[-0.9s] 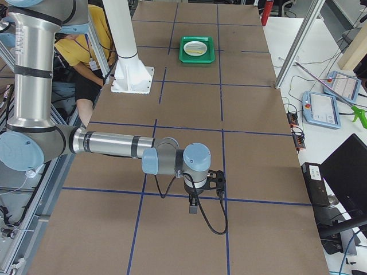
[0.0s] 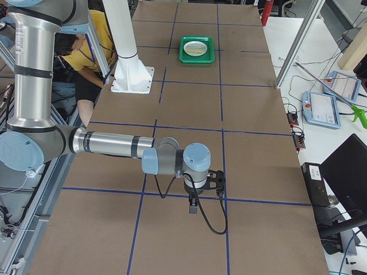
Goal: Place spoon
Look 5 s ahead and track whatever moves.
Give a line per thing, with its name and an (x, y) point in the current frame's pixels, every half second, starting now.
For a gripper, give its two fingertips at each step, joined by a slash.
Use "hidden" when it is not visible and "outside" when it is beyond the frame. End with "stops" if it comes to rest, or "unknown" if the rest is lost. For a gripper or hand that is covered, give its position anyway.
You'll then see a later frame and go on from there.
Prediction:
right gripper: outside (205, 27)/(205, 25) (203, 33)/(203, 32) (199, 45)/(199, 43) (196, 53)/(196, 51) (196, 52)/(196, 50) (195, 51)/(195, 50) (196, 53)/(196, 52) (197, 58)/(197, 57) (198, 58)/(198, 56) outside

